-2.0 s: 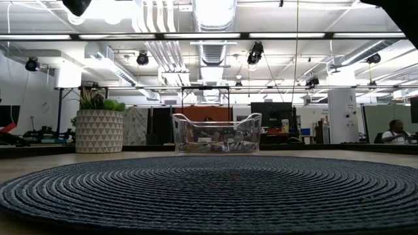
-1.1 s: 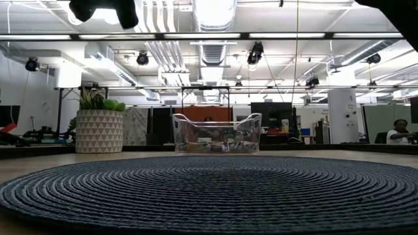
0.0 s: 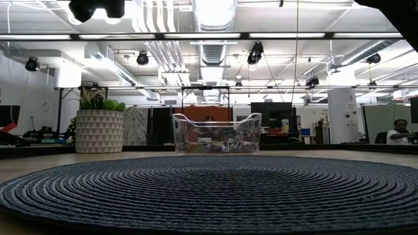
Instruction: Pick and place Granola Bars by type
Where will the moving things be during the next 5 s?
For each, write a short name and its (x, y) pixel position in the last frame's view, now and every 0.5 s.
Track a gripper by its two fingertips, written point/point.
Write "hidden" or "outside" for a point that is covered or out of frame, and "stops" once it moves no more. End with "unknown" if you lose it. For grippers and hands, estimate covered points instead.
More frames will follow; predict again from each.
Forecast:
robot's left gripper: (118, 8)/(118, 8) (117, 8)/(117, 8) (111, 23)/(111, 23) (111, 23)/(111, 23) outside outside outside outside outside outside outside

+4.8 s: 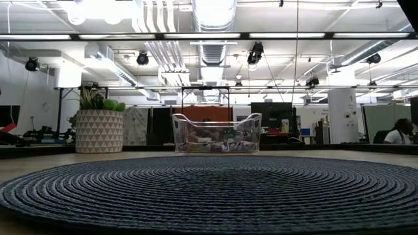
robot's right gripper: outside outside outside outside outside outside outside (189, 22)/(198, 31) (194, 43)/(203, 49) (194, 45)/(203, 51) (191, 42)/(200, 49)

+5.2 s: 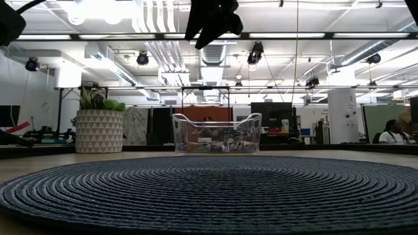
robot's right gripper: (188, 40)/(197, 48) (185, 38)/(194, 46) (180, 34)/(190, 43) (179, 33)/(188, 42) (179, 33)/(188, 42) (180, 29)/(187, 39) outside/(184, 3) outside outside outside (270, 6)/(270, 6)

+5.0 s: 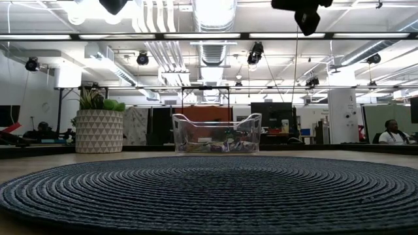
robot's left gripper: outside outside (123, 3)/(123, 3) (112, 11)/(112, 11) (103, 20)/(103, 20) (91, 22)/(91, 22) (73, 24)/(73, 24) (72, 34)/(72, 34) (69, 39)/(69, 39) (68, 39)/(68, 39) (68, 44)/(68, 44)
robot's right gripper: (270, 6)/(270, 6) (295, 6)/(295, 6) (311, 1)/(311, 1) (321, 5)/(321, 5) (322, 9)/(322, 9) (322, 9)/(322, 9) (326, 6)/(326, 6) (326, 7)/(326, 7) (339, 6)/(339, 6) (344, 1)/(344, 1) (342, 15)/(342, 15)

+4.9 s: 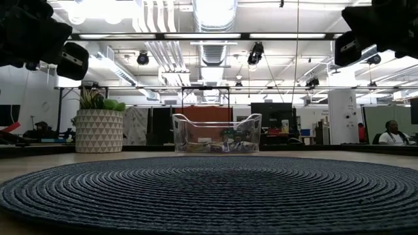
robot's left gripper: (68, 39)/(68, 39) (68, 50)/(68, 50) (65, 40)/(65, 40) (62, 40)/(62, 40) (62, 38)/(62, 38) (62, 45)/(62, 45) (62, 45)/(62, 45) (70, 45)/(70, 45) (85, 50)/(85, 50) (94, 50)/(94, 50) (105, 58)/(105, 58)
robot's right gripper: (343, 10)/(343, 10) (342, 25)/(342, 25) (344, 27)/(344, 27) (356, 10)/(356, 10) (356, 11)/(356, 11) (354, 16)/(354, 16) (350, 27)/(350, 27) stops

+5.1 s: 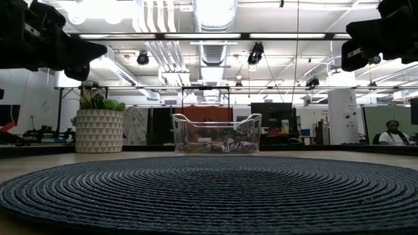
robot's left gripper: (105, 58)/(105, 58) (96, 59)/(96, 59) (96, 64)/(96, 64) (96, 64)/(96, 64) (96, 64)/(96, 64) (96, 64)/(96, 64) (96, 64)/(96, 64) (97, 64)/(97, 64) stops

